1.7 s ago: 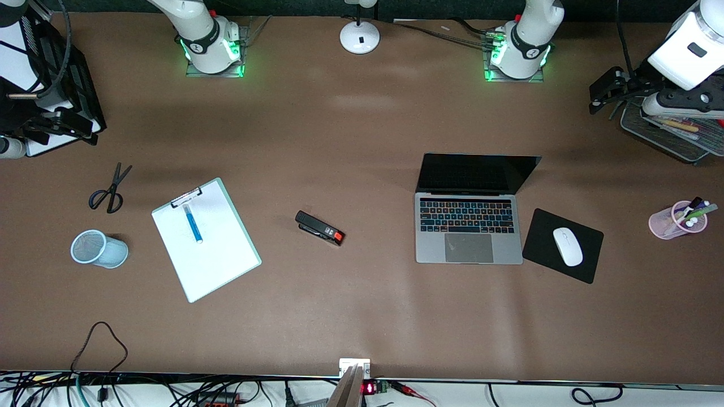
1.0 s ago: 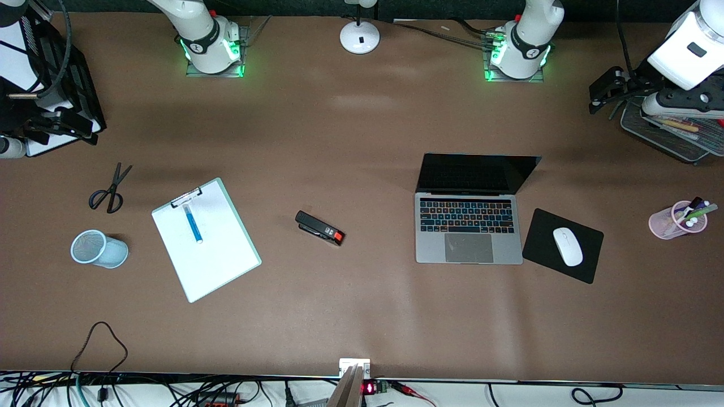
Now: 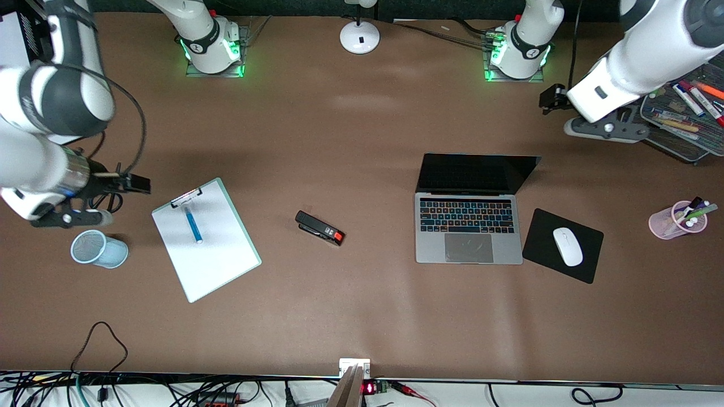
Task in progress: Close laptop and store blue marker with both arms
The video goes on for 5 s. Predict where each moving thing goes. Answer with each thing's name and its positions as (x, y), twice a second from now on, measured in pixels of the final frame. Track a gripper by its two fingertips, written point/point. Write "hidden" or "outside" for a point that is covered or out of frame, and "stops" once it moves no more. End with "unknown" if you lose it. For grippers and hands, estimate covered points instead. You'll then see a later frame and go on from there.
silver laptop: (472, 209) (472, 209) (472, 209) (471, 211) (471, 213) (470, 220) (468, 227) stops
robot's left gripper: (546, 111)/(588, 116) (514, 120)/(552, 122) (488, 130)/(523, 129) (477, 147)/(510, 146) (476, 160)/(509, 160) (475, 178)/(507, 177) (472, 197)/(503, 196) (466, 214)/(496, 212) (460, 221)/(487, 219) (459, 225)/(486, 222) (475, 227)/(504, 223)
robot's right gripper: (108, 192)/(147, 191) (136, 220)/(172, 214) (155, 234)/(187, 225) (165, 246)/(194, 234) (175, 246)/(200, 235) (181, 243)/(202, 234) (184, 242)/(200, 235) (185, 242)/(200, 235) (188, 241)/(201, 235) (192, 240)/(197, 237) (190, 248)/(195, 245)

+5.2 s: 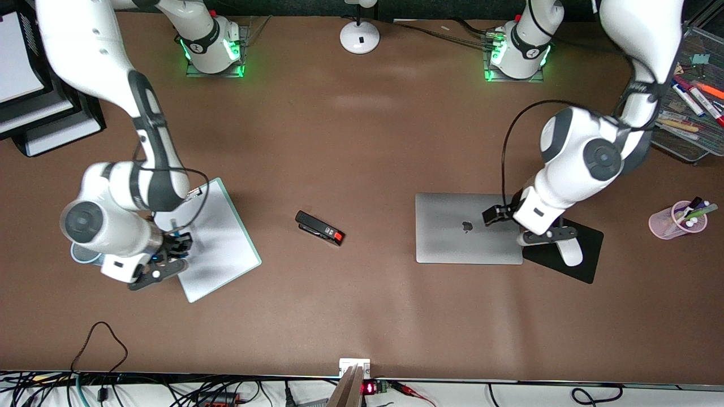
blue marker: (176, 233) (136, 232) (102, 238) (84, 231) (78, 222) (81, 228) (85, 237) (86, 237) (87, 237) (89, 237) (94, 237)
robot's left gripper: (486, 223)/(517, 220) (507, 209)/(542, 205) (541, 181)/(581, 177) (575, 148)/(619, 148) (588, 121)/(636, 120) (611, 120)/(662, 118) (615, 121)/(668, 118) (619, 120)/(672, 117) (613, 117)/(666, 117) stops
robot's right gripper: (178, 256)/(185, 253) (142, 250)/(148, 245) (109, 247)/(113, 240) (89, 237)/(92, 230) (88, 224)/(90, 217) (89, 237)/(91, 230) (90, 242)/(92, 235) (89, 240)/(91, 234) (91, 238)/(93, 232) (94, 239)/(97, 233) (99, 239)/(101, 233)

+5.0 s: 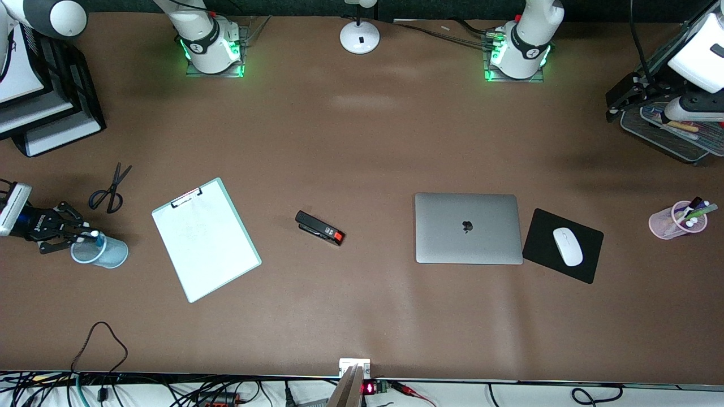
blue marker: (94, 237) (93, 238) (95, 243) (98, 252) stops
robot's right gripper: (99, 239)/(101, 233) (96, 240)/(98, 234) (98, 240)/(100, 234) (78, 251)/(90, 223) (55, 246)/(68, 209) (74, 243)/(89, 203) (111, 237)/(130, 200) (119, 216)/(156, 190) (105, 184)/(148, 179) (27, 163)/(72, 166) (40, 154)/(83, 157)

